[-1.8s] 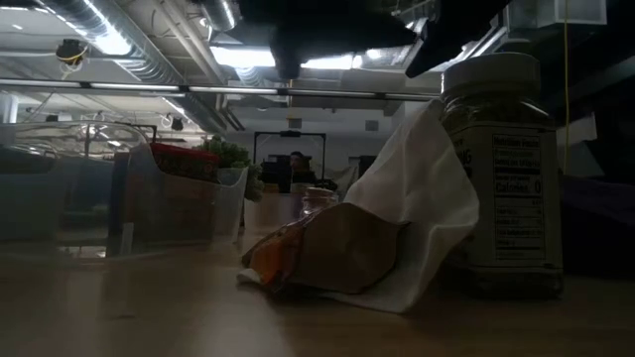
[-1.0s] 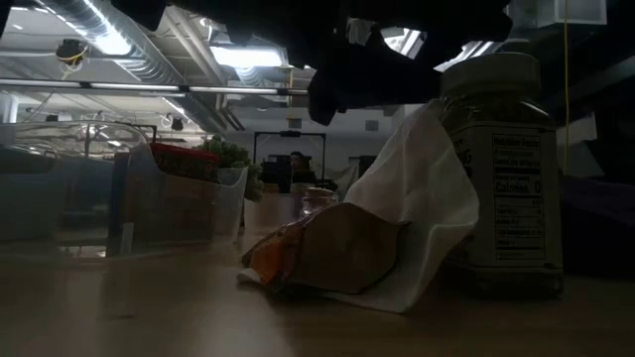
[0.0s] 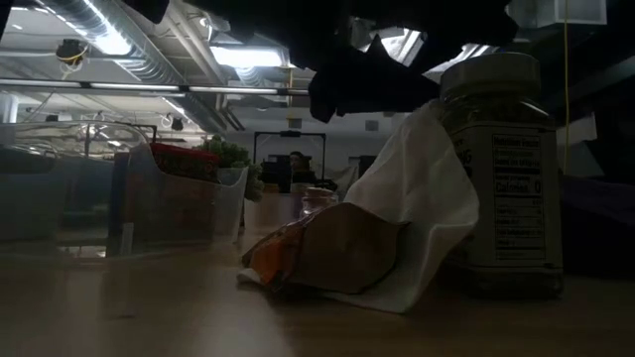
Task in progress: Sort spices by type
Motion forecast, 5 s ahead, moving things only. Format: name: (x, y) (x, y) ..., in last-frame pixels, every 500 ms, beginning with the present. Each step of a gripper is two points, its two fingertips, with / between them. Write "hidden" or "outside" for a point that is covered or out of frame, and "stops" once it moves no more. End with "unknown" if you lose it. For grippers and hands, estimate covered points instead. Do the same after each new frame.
large spice jar with white lid: (499, 177) (499, 177) (499, 176) (514, 158) (508, 69) (492, 89) (479, 106) (477, 111) (479, 109) (480, 95) (460, 84)
orange and brown spice pouch: (325, 250) (325, 250) (325, 250) (325, 250) (340, 250) (340, 252) (340, 253) (340, 253) (339, 253) (337, 252) (328, 251)
white cloth bag: (392, 220) (392, 220) (394, 220) (398, 217) (417, 201) (416, 208) (414, 213) (412, 215) (412, 215) (410, 210) (398, 203)
robot's left gripper: (455, 97)/(507, 33) (468, 114)/(525, 51) (485, 135)/(544, 80) (489, 111)/(525, 73) (488, 35)/outside (477, 50)/(507, 11) (467, 73)/(494, 41) (465, 77)/(493, 46) (466, 75)/(494, 43) (470, 59)/(499, 22) (458, 29)/outside
robot's right gripper: (412, 69)/(408, 76) (412, 69)/(408, 76) (412, 69)/(408, 76) (414, 70)/(409, 77) (428, 107)/(421, 114) (439, 127)/(422, 135) (496, 119)/(466, 132) (486, 89)/(455, 99) (485, 87)/(454, 97) (467, 118)/(461, 119) (458, 115)/(457, 116)

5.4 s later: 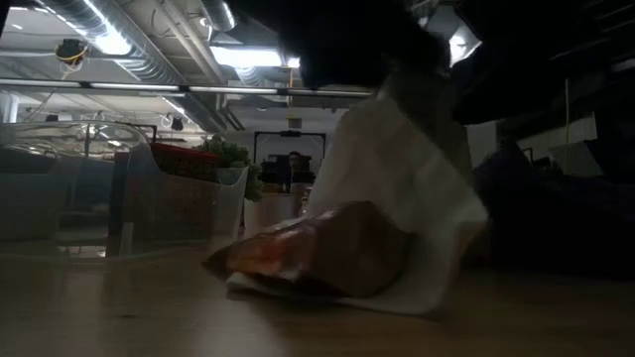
large spice jar with white lid: (427, 133) (428, 149) (428, 165) (430, 169) (431, 169) (427, 63) (233, 18) (72, 49) (33, 95) (28, 91) (23, 88)
robot's left gripper: (418, 71)/(434, 44) (425, 116)/(445, 93) (412, 137)/(434, 112) (416, 131)/(440, 104) (418, 128)/(433, 113) (414, 35)/(426, 4) outside (105, 26)/(105, 8) (46, 70)/(51, 60) (49, 77)/(54, 69) (43, 65)/(46, 54)
robot's right gripper: (449, 127)/(448, 127) (451, 139)/(450, 139) (448, 166)/(448, 166) (455, 202)/(454, 202) (453, 200)/(451, 200) (465, 198)/(448, 199) stops

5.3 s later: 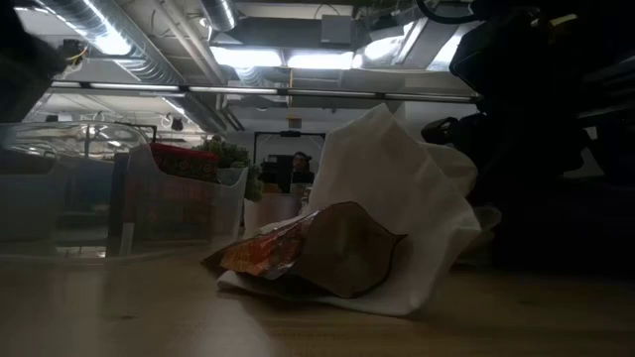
large spice jar with white lid: (20, 85) (8, 138) (3, 161) (3, 164) stops
robot's left gripper: (32, 64)/(33, 53) (24, 122)/(37, 119) (26, 149)/(34, 144) (5, 149)/(16, 139) (10, 99)/(12, 71) (27, 82)/(29, 48) (81, 65)/(91, 24) outside (290, 3)/outside (304, 105)/(268, 74) (319, 141)/(272, 137)
robot's right gripper: (465, 199)/(444, 200) (465, 199)/(444, 200) (466, 200)/(444, 200) (466, 200)/(444, 200) (467, 197)/(446, 198) (463, 159)/(442, 163) (465, 101)/(445, 109) (481, 101)/(461, 111) (536, 94)/(509, 107) outside/(575, 2) outside

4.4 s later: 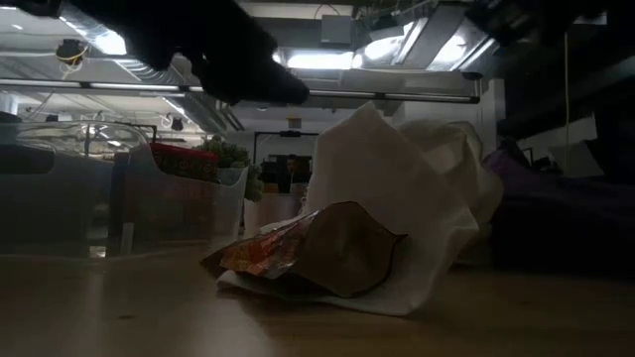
orange and brown spice pouch: (312, 251) (312, 251) (312, 251) (312, 251) (309, 252) (303, 254) (300, 251) (322, 132) (374, 60) (405, 39) (409, 24)
robot's left gripper: (301, 90)/(268, 51) (308, 129)/(262, 117) (328, 162)/(279, 170) (322, 152)/(273, 153) (325, 197)/(285, 205) (307, 253)/(264, 267) (286, 255)/(282, 257) (309, 139)/(308, 138) (358, 80)/(357, 80) (396, 39)/(395, 40) (398, 21)/(398, 22)
robot's right gripper: (587, 19)/(549, 42) outside outside outside outside outside outside outside outside outside outside/(392, 0)

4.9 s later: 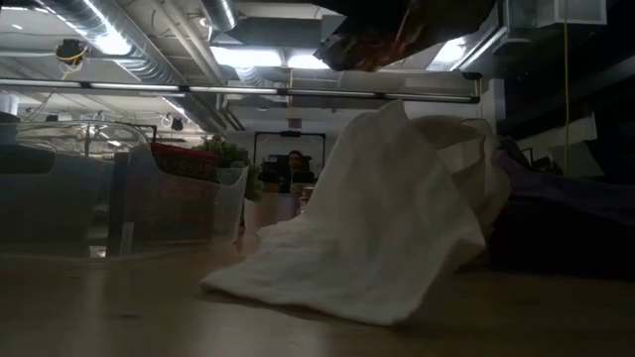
orange and brown spice pouch: (409, 25) (412, 18) (410, 19) (408, 16) (405, 12) (407, 12) (415, 14) (426, 13) (437, 25) (515, 22) (587, 3)
robot's left gripper: (399, 24)/(398, 24) (404, 12)/(404, 12) (406, 10)/(406, 10) (403, 9)/(402, 9) (403, 5)/(403, 6) outside (411, 8)/(412, 7) (417, 14)/(418, 13) outside outside outside
robot's right gripper: outside outside/(382, 3) outside/(381, 12) (372, 3)/(372, 20) (373, 4)/(372, 6) (375, 4)/(375, 4) (383, 6)/(383, 6) (385, 9)/(385, 10) (394, 1)/(394, 1) outside outside

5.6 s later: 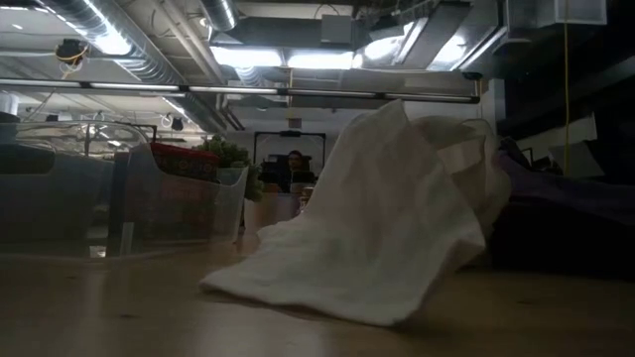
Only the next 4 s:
robot's left gripper: outside outside (356, 45)/(368, 35) (333, 92)/(347, 87) (305, 144)/(328, 136) (305, 179)/(329, 174) (308, 199)/(332, 196) (308, 213)/(329, 213) (308, 213)/(323, 212)

